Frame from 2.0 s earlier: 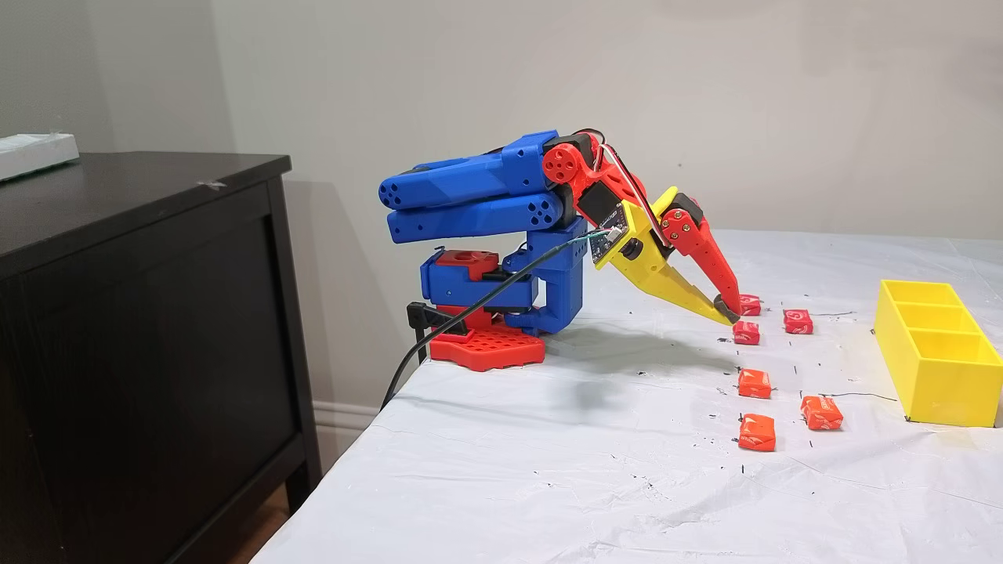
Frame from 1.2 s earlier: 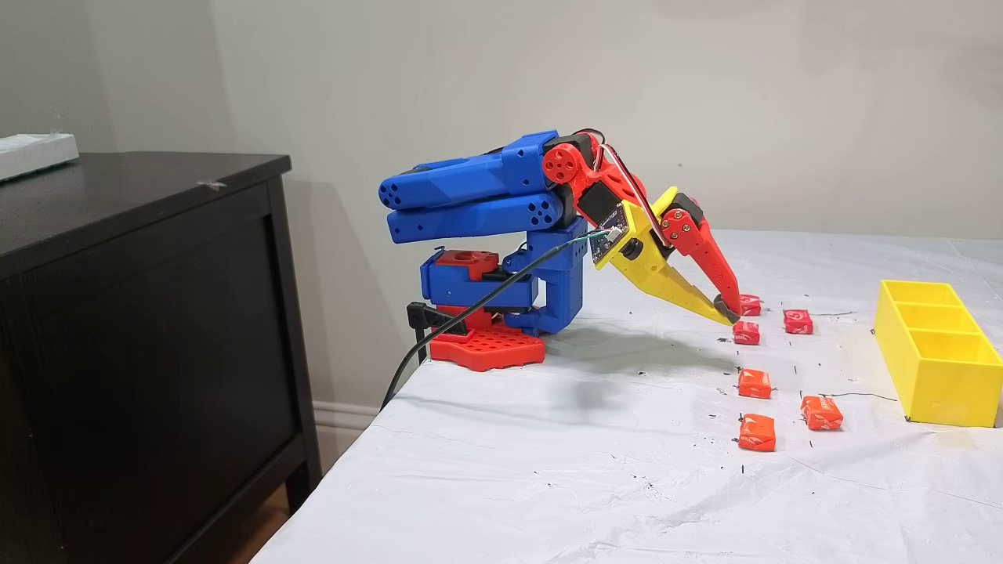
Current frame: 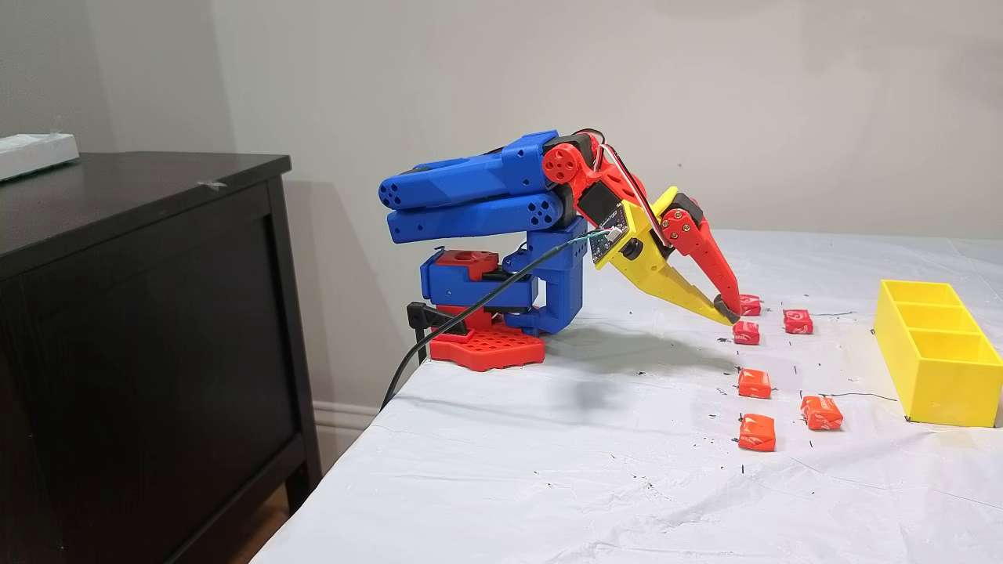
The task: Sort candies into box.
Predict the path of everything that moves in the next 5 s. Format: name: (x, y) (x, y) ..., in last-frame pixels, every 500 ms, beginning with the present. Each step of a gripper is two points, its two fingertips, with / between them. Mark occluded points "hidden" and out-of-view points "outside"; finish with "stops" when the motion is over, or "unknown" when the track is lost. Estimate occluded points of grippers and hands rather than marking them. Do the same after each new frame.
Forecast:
red wrapped candy: (748, 306) (748, 306) (748, 306) (748, 306) (748, 306) (748, 306) (748, 306) (744, 306) (741, 306) (738, 306) (803, 274)
yellow and red gripper: (732, 324)/(738, 318) (732, 324)/(738, 318) (697, 320)/(704, 315) (702, 248)/(710, 244) (704, 244)/(713, 241) (726, 263)/(749, 262) (722, 276)/(777, 273) (722, 288)/(768, 285) (721, 300)/(759, 297) (721, 312)/(749, 309) (788, 281)/(817, 274)

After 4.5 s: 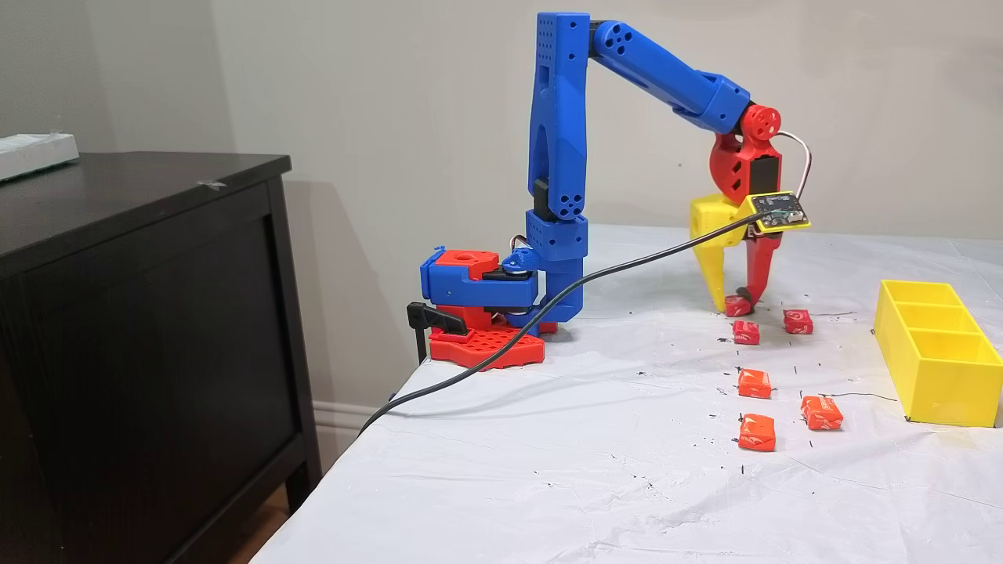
red wrapped candy: (738, 306) (803, 274) (868, 242) (908, 235) (909, 267) (911, 293) hidden hidden hidden hidden hidden
yellow and red gripper: (721, 312)/(749, 309) (788, 281)/(817, 274) (855, 250)/(885, 240) (895, 240)/(928, 227) (895, 261)/(931, 247) (890, 277)/(926, 264) (864, 277)/(885, 270) (831, 278)/(851, 274) (778, 287)/(841, 281) (769, 313)/(830, 316) (776, 320)/(829, 321)

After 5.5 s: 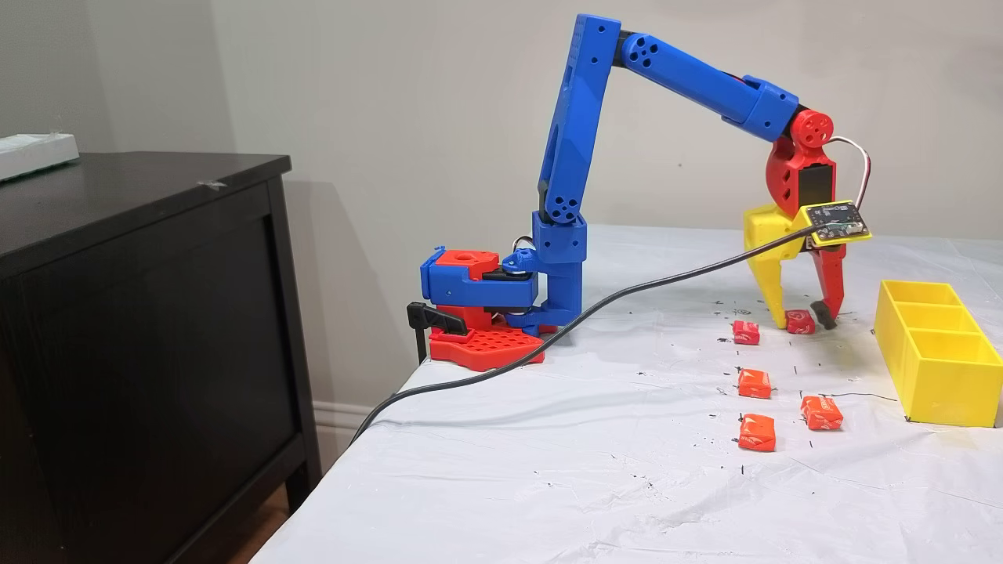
red wrapped candy: (801, 321) (802, 296) (873, 239) (925, 257) (937, 296) hidden hidden hidden hidden hidden hidden
yellow and red gripper: (782, 327)/(827, 326) (786, 305)/(817, 301) (858, 252)/(888, 240) (911, 271)/(942, 257) (920, 306)/(954, 296) (918, 302)/(1000, 284) (916, 284)/(951, 276) (840, 273)/(851, 270) (756, 290)/(785, 290) (729, 311)/(791, 310) (727, 314)/(786, 312)

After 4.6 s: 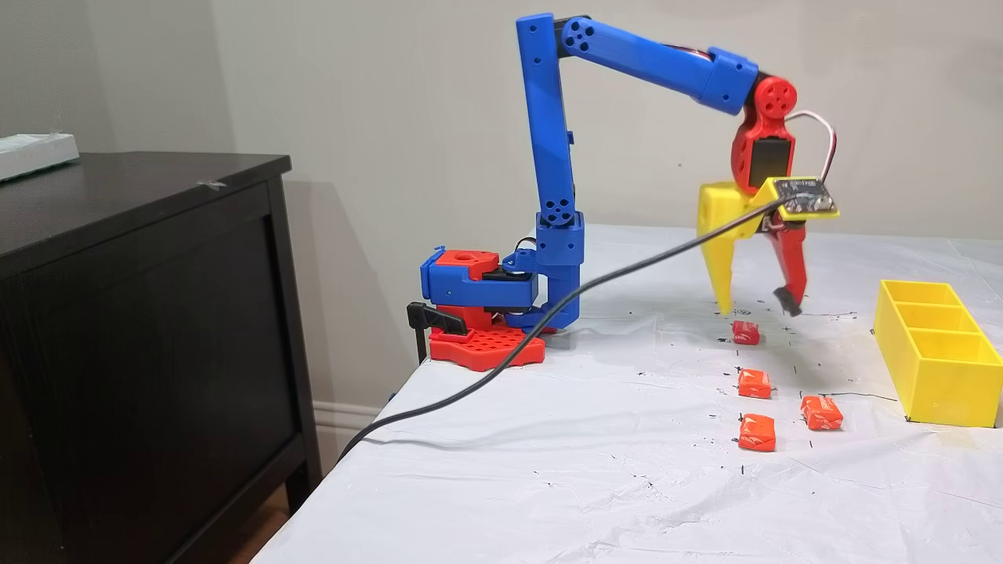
red wrapped candy: (746, 332) (747, 323) (748, 313) (749, 304) (843, 281) (937, 258) (944, 290) (952, 322) hidden hidden hidden
yellow and red gripper: (726, 315)/(795, 313) (727, 314)/(784, 312) (729, 314)/(773, 310) (730, 313)/(762, 309) (826, 293)/(860, 283) (921, 273)/(959, 257) (922, 296)/(970, 282) (923, 320)/(981, 308) (921, 329)/(992, 310) (902, 326)/(939, 317) (837, 329)/(857, 329)

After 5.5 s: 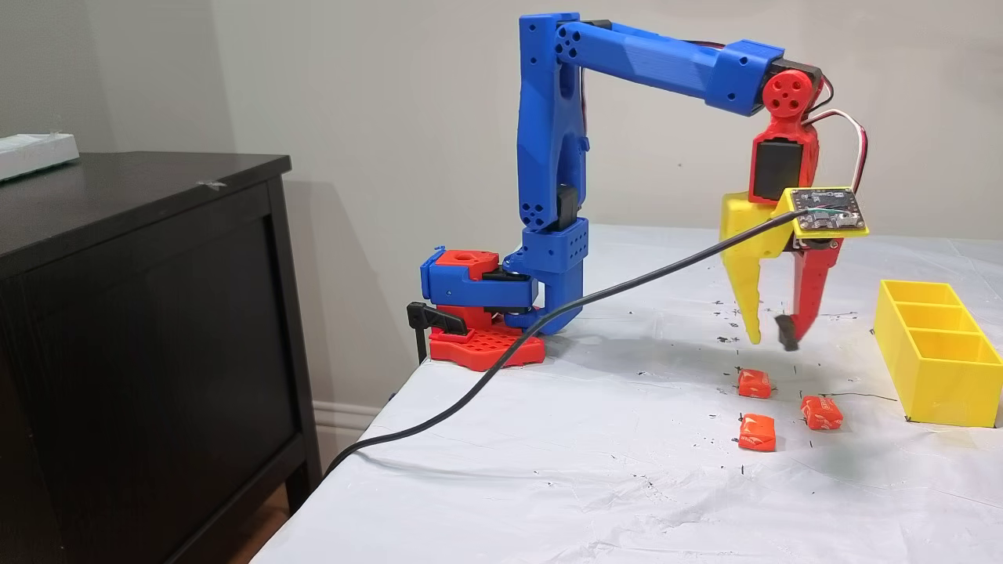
orange wrapped candy: (754, 382) (754, 382) (754, 382) (754, 382) (762, 384) (738, 373) (824, 296) (890, 244) (912, 245) (914, 264) (916, 264)
yellow and red gripper: (755, 343)/(791, 348) (733, 354)/(812, 360) (724, 367)/(821, 370) (727, 384)/(810, 392) (744, 390)/(790, 393) (719, 378)/(752, 381) (808, 306)/(841, 297) (876, 256)/(909, 239) (899, 257)/(931, 239) (901, 275)/(933, 259) (902, 277)/(935, 257)

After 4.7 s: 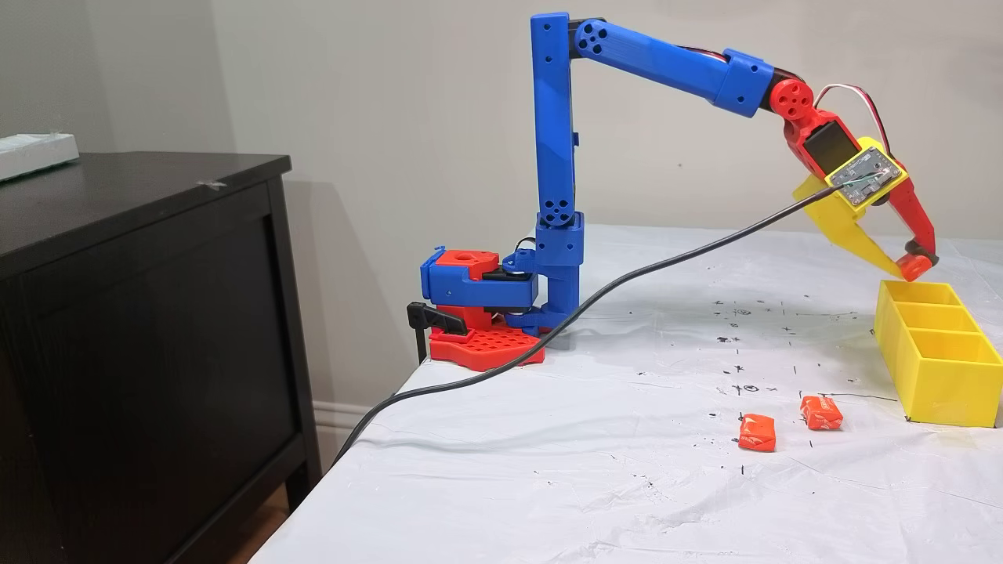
orange wrapped candy: (821, 412) (821, 412) (821, 412) (821, 412) (821, 412) (821, 412) (821, 412) (823, 412) (822, 412) (822, 398) (853, 325)
yellow and red gripper: (903, 277)/(934, 260) (901, 277)/(936, 255) (888, 282)/(911, 269) (875, 287)/(885, 282) (834, 304)/(846, 301) (814, 350)/(862, 349) (795, 382)/(863, 383) (793, 404)/(865, 404) (801, 418)/(862, 414) (802, 405)/(837, 396) (831, 335)/(866, 323)

